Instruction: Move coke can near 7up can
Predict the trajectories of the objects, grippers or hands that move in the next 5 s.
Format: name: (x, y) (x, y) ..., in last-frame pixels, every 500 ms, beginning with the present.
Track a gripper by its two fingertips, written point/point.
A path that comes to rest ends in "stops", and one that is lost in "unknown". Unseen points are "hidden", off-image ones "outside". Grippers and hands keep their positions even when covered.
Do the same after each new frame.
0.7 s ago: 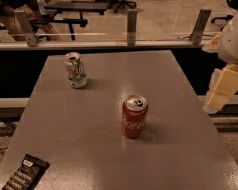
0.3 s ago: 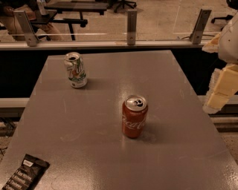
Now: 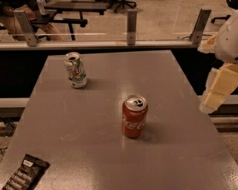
red coke can: (134, 117) (134, 117) (134, 117) (134, 117) (134, 117) (130, 110) (127, 102) (122, 92) (112, 82) (102, 76) (95, 74)
robot gripper: (205, 111)/(199, 49) (183, 118)/(173, 59) (163, 130)/(151, 69) (146, 139)/(136, 80) (136, 141)/(128, 90) (130, 127)/(124, 86) (124, 112)/(121, 82) (118, 97)/(117, 73) (108, 87)/(108, 64) (98, 81)/(98, 59) (91, 78)/(91, 57)

